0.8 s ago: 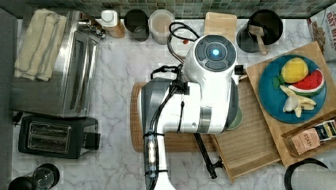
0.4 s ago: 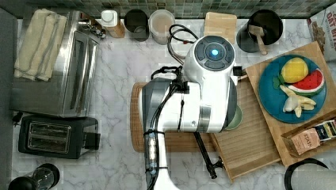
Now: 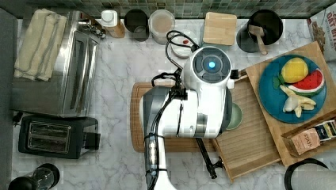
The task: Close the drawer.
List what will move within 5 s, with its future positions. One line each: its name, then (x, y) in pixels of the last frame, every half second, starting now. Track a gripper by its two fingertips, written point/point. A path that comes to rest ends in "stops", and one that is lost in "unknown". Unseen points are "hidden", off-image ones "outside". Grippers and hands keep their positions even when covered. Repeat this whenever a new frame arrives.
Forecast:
wooden drawer with black handle: (237, 128) (237, 128) (237, 128) (237, 128) (237, 128) (237, 128) (238, 127) (240, 126) (242, 125) (256, 119) (271, 113)
gripper: (191, 90)/(187, 87) (181, 100)/(176, 98) (172, 108)/(168, 107) (171, 119)/(167, 119) (172, 132)/(168, 132) (178, 142)/(174, 143) (187, 139)/(183, 140) (192, 139)/(188, 141) (200, 140)/(197, 142) (216, 131)/(213, 134) (234, 126)/(231, 128)

